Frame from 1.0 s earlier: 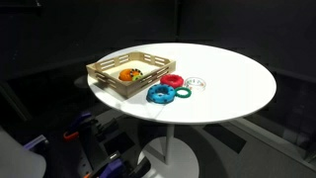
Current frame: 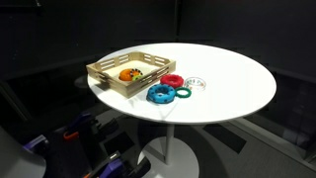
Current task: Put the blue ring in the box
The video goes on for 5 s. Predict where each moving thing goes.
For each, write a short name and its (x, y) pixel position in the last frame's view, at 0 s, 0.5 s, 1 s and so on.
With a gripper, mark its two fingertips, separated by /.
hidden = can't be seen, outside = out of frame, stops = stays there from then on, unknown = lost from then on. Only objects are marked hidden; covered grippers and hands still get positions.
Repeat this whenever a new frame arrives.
gripper: outside outside outside (174, 21)/(161, 16) (175, 27)/(162, 20) (173, 44)/(161, 36) (177, 73)/(164, 62) (175, 90)/(163, 76) (173, 102)/(162, 87) (170, 110)/(161, 96) (166, 109)/(162, 103)

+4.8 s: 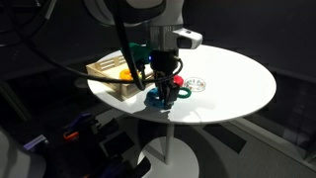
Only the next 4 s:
blue ring: (159, 97) (160, 94) (159, 81) (151, 69) (144, 69) (137, 72) (130, 74) (129, 75) (128, 76)
gripper: (167, 110)/(162, 102) (166, 107)/(163, 102) (165, 91)/(162, 86) (155, 79)/(153, 74) (146, 73)/(144, 69) (137, 72)/(135, 68) (137, 75)/(133, 68) (145, 77)/(140, 67) (151, 70)/(143, 60)

